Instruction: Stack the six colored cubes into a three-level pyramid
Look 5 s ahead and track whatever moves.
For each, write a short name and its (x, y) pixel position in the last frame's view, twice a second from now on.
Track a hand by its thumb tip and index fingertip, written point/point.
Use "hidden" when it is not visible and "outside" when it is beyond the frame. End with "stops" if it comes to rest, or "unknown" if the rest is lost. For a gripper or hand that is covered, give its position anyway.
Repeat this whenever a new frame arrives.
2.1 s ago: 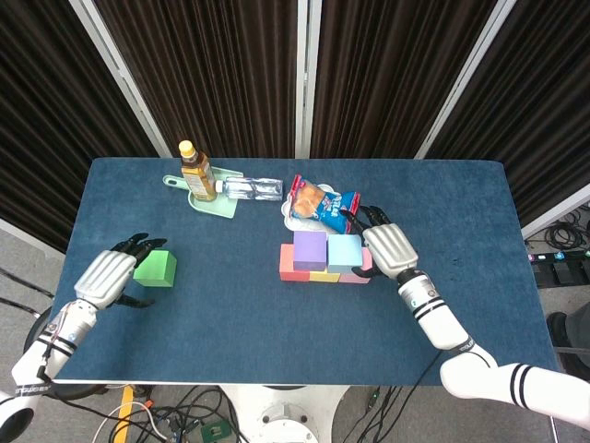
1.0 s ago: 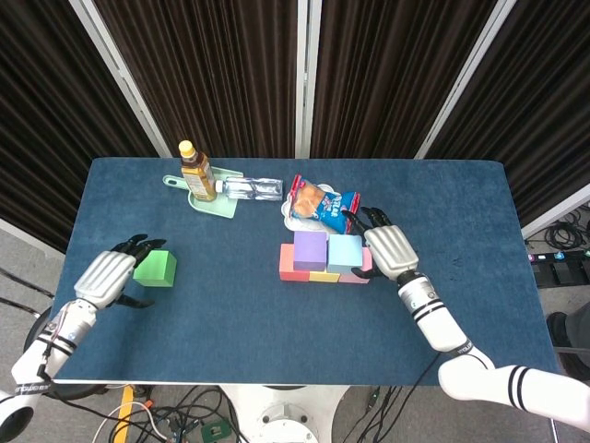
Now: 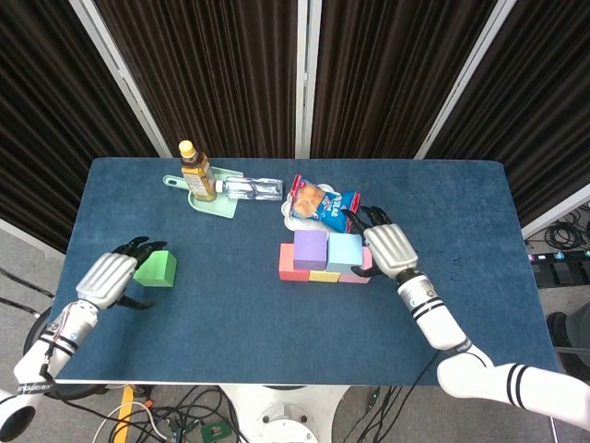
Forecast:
right robot hand: (351, 268)/(341, 209) (351, 272)/(338, 213) (347, 276)/(333, 216) (326, 272)/(311, 209) (316, 267)/(302, 204) stops

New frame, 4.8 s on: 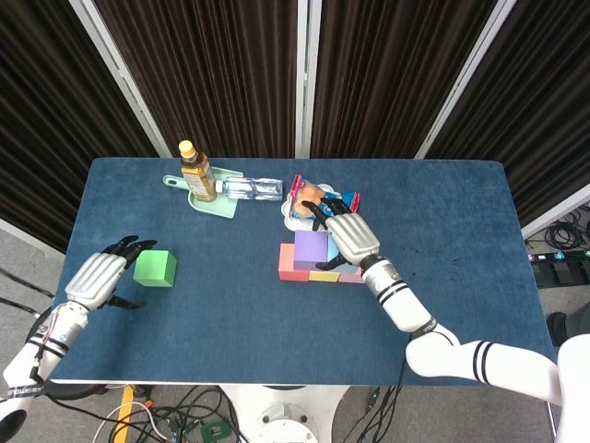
left robot hand: (146, 303)/(157, 242) (146, 303)/(158, 242) (147, 302)/(158, 242) (146, 303)/(157, 242) (154, 302)/(165, 242) (199, 308)/(215, 255) (241, 300)/(258, 272) (253, 303)/(266, 273) (257, 303)/(273, 272) (262, 302)/(278, 270) (265, 301)/(281, 269)
right robot hand: (316, 265)/(302, 202) (318, 265)/(304, 202) (318, 265)/(304, 203) (315, 266)/(300, 205) (330, 255)/(319, 188) (384, 243)/(389, 178) (419, 236)/(434, 173) (419, 236)/(434, 173) (422, 237)/(436, 174) (424, 238)/(438, 176) (425, 239)/(439, 177)

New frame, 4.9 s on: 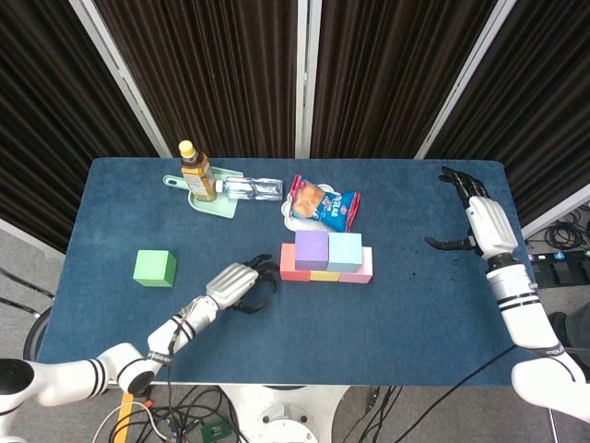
left robot hand: (265, 301)/(280, 269) (265, 301)/(282, 269) (252, 291)/(266, 256) (204, 270)/(212, 226) (169, 257)/(169, 206) (164, 260)/(164, 209) (163, 263)/(164, 213) (165, 265)/(166, 215) (171, 269)/(173, 219) stops
right robot hand: (425, 239)/(439, 177) (426, 240)/(439, 179) (431, 241)/(444, 181) (418, 250)/(426, 191) (387, 258)/(391, 200) (375, 258)/(376, 202) (371, 259)/(371, 202) (371, 253)/(372, 195) (383, 253)/(381, 192) (387, 255)/(385, 197) (383, 259)/(380, 204)

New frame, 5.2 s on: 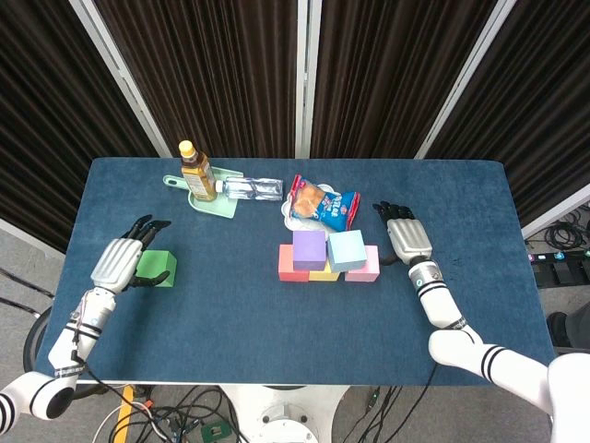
right robot hand: (379, 261)/(373, 206) (372, 262)/(362, 208) (369, 264)/(360, 209) (371, 265)/(365, 209) (377, 270)/(368, 211) (362, 271)/(352, 212) (349, 269)/(339, 209) stops

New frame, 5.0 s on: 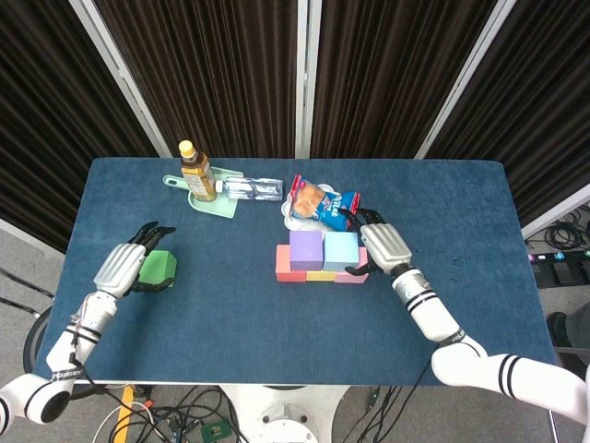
green cube: (155, 269) (155, 269) (155, 269) (155, 269) (155, 269) (155, 269) (155, 268) (173, 259) (212, 243) (282, 242) (310, 235)
left robot hand: (173, 279)/(176, 229) (172, 280)/(176, 230) (172, 280)/(175, 231) (171, 280)/(174, 231) (174, 292)/(181, 239) (166, 284)/(171, 231) (153, 282)/(159, 229) (171, 272)/(176, 217) (208, 258)/(218, 198) (278, 255)/(297, 195) (308, 249)/(331, 192)
right robot hand: (345, 269)/(338, 209) (344, 269)/(337, 209) (343, 269)/(337, 210) (344, 271)/(334, 213) (339, 270)/(331, 207) (346, 260)/(343, 190) (353, 257)/(352, 185) (364, 252)/(367, 179) (381, 241)/(392, 164) (407, 238)/(427, 156) (428, 236)/(453, 157)

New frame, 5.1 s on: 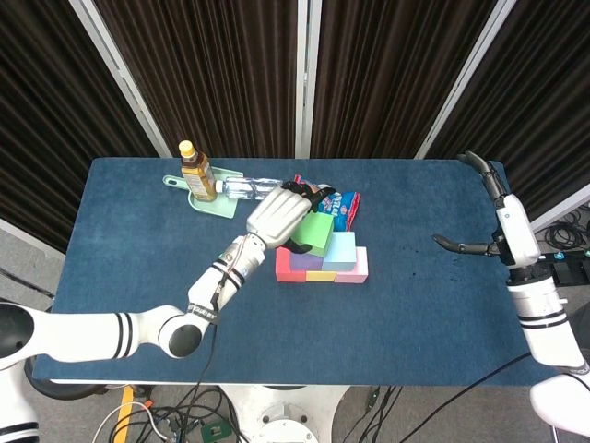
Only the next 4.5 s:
left robot hand: (312, 247)/(335, 191) (308, 249)/(330, 193) (308, 251)/(332, 195) (303, 253)/(328, 192) (204, 248)/(214, 184) (124, 277)/(122, 216) (118, 283)/(114, 222) (114, 285)/(112, 225) (117, 286)/(113, 225) (126, 289)/(126, 229)
right robot hand: (432, 236)/(457, 157) (431, 237)/(455, 158) (433, 236)/(456, 159) (431, 237)/(452, 161) (401, 241)/(412, 162) (331, 255)/(330, 182) (307, 263)/(305, 193) (304, 252)/(306, 186) (302, 243)/(304, 182) (311, 243)/(302, 180)

